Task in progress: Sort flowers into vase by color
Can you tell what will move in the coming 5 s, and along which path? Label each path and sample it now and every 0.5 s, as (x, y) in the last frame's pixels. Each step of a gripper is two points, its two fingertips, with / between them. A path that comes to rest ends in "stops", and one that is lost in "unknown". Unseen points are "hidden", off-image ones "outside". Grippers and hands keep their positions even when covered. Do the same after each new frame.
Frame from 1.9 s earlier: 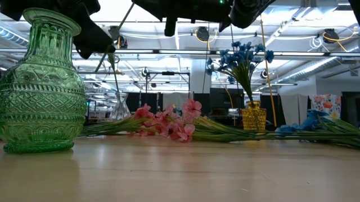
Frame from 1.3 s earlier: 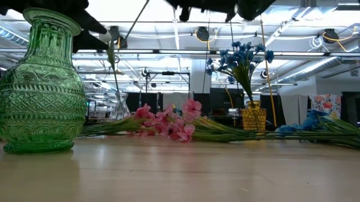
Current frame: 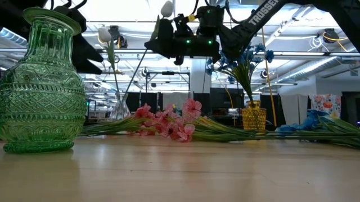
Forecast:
white tulip: (111, 62) (111, 62) (111, 62) (111, 62) (111, 62) (111, 62) (111, 62) (112, 62) (117, 64) (122, 65) (125, 66)
white tulip: (148, 48) (148, 53) (147, 58) (147, 58) (146, 58) (146, 57) (145, 56) (143, 55) (137, 57) (132, 59) (129, 60)
robot's right gripper: (146, 43)/(146, 44) (144, 42)/(148, 47) (154, 35)/(161, 45) (160, 26)/(165, 33) (150, 41)/(152, 43) (149, 40)/(151, 42) (152, 44)/(152, 44) (149, 41)/(149, 41) (145, 49)/(147, 51) (145, 39)/(153, 47) (174, 26)/(179, 36)

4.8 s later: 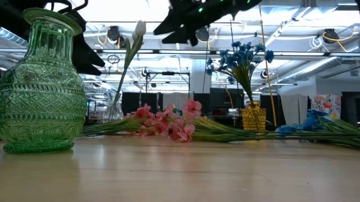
robot's left gripper: (101, 73)/(103, 64) (93, 81)/(99, 76) (88, 85)/(96, 84) (87, 98)/(94, 100) (94, 106)/(99, 108) (99, 110)/(104, 112) (104, 109)/(109, 111) (105, 113)/(110, 114) (98, 117)/(103, 118) (108, 79)/(110, 75) (104, 79)/(105, 73)
robot's right gripper: (154, 32)/(161, 41) (217, 35)/(215, 45) (244, 58)/(240, 65) (229, 32)/(226, 41) (227, 30)/(224, 39) (225, 28)/(222, 37) (225, 27)/(221, 36) (225, 27)/(221, 36) (233, 32)/(229, 41) (336, 58)/(336, 64) outside

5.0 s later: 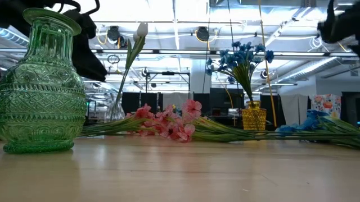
white tulip: hidden hidden hidden hidden hidden (293, 34) (236, 12) (172, 13) (151, 15) stops
robot's left gripper: (104, 79)/(105, 73) (101, 76)/(101, 69) (103, 74)/(103, 68) (104, 72)/(105, 65) (104, 72)/(105, 65) (114, 58)/(114, 50) outside outside outside outside outside
robot's right gripper: outside outside outside outside outside (282, 16)/(282, 16) outside outside outside outside outside

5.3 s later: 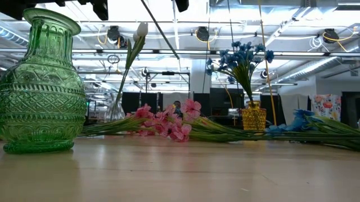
white tulip: (150, 13) (124, 16) (98, 18) (92, 30) (96, 33) (102, 43) (105, 49) (117, 56) (119, 55) stops
robot's left gripper: outside outside (101, 19)/(101, 18) (95, 32)/(95, 32) (98, 32)/(98, 32) (104, 42)/(105, 41) (107, 52)/(108, 51) (107, 55)/(113, 52) (100, 55)/(105, 50) (98, 46)/(96, 33) (88, 61)/(82, 46)
robot's right gripper: outside outside outside outside outside outside outside outside outside/(189, 2) (257, 8)/(263, 20) (320, 14)/(328, 32)

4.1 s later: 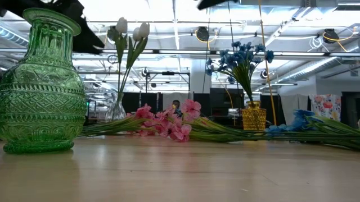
pink flower bunch: (127, 124) (127, 124) (127, 124) (127, 124) (127, 124) (125, 122) (123, 121) (124, 124) (126, 122) (127, 111) (115, 67)
robot's left gripper: (99, 53)/(104, 47) (97, 47)/(94, 34) (86, 64)/(79, 48) (63, 71)/(49, 51) (49, 108)/(37, 100) (51, 119)/(41, 118) (52, 132)/(43, 136) (50, 133)/(44, 137) (52, 131)/(52, 132) (58, 123)/(58, 123) (70, 81)/(70, 81)
robot's right gripper: outside/(198, 8) (274, 2)/(281, 17) (317, 24)/(323, 42) (259, 52)/(266, 69) (253, 52)/(261, 68) (253, 52)/(261, 67) (252, 50)/(260, 66) (251, 48)/(259, 65) (251, 48)/(259, 65) (258, 61)/(269, 75) (262, 61)/(272, 75)

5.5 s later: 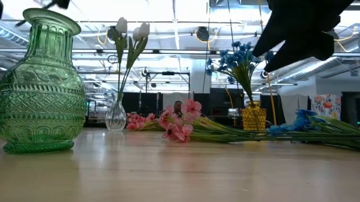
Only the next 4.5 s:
pink flower bunch: (44, 8) hidden hidden hidden hidden hidden (68, 7) (69, 7) (71, 7) (75, 8)
robot's right gripper: (256, 56)/(266, 71) outside outside outside outside outside outside outside outside outside

